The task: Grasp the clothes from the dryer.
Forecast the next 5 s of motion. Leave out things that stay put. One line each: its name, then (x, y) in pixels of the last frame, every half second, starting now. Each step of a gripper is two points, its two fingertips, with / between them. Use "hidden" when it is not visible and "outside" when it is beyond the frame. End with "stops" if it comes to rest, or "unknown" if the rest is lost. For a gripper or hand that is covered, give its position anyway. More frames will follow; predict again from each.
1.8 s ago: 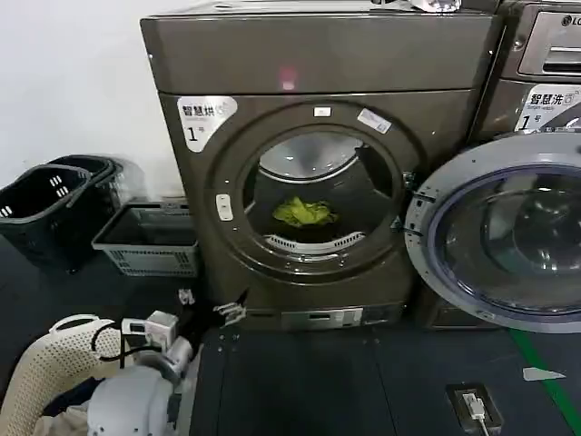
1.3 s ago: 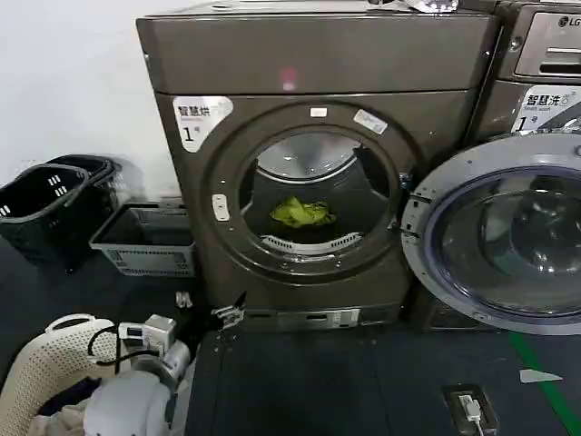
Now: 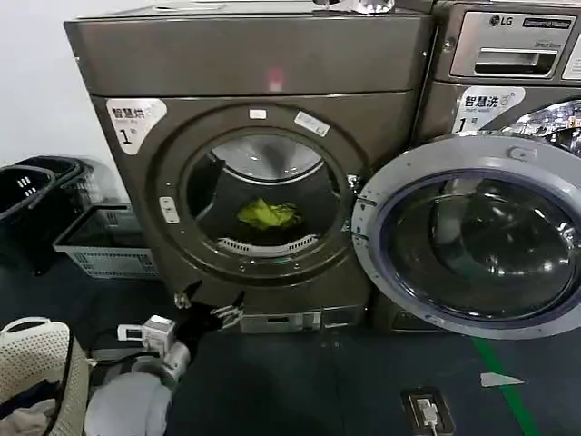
yellow-green cloth: (268, 214) (259, 215) (251, 216) (242, 217) (244, 224) (245, 234) (243, 246) (240, 259) (237, 273) (234, 287) (232, 289)

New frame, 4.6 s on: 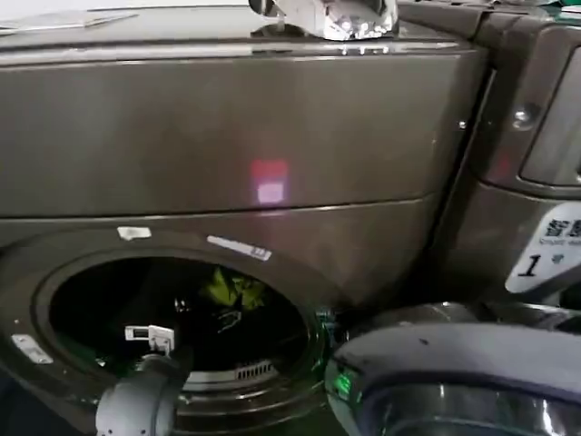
left gripper: (199, 283)/(242, 293) (202, 277)/(240, 287) (203, 269)/(237, 280) (200, 276)/(229, 288) (198, 286)/(223, 300) (201, 287)/(224, 301) (205, 287)/(225, 302) (211, 290)/(222, 297) (214, 283)/(221, 287) (214, 266)/(220, 269) (210, 247)/(216, 250)

